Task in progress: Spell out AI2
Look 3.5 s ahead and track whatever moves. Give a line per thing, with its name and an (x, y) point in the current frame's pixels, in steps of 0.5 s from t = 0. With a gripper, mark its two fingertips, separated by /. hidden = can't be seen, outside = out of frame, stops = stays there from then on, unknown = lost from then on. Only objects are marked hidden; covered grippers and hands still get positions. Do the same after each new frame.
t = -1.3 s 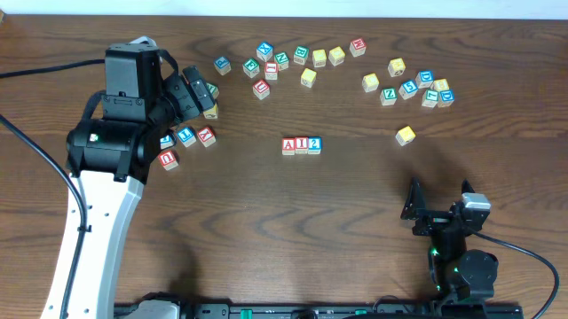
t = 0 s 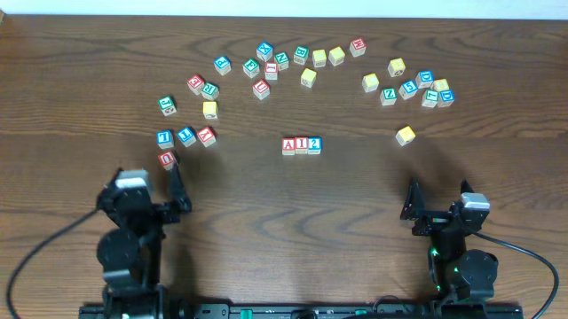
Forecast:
robot's left gripper: (122, 170)/(173, 165) (133, 186)/(183, 185) stops

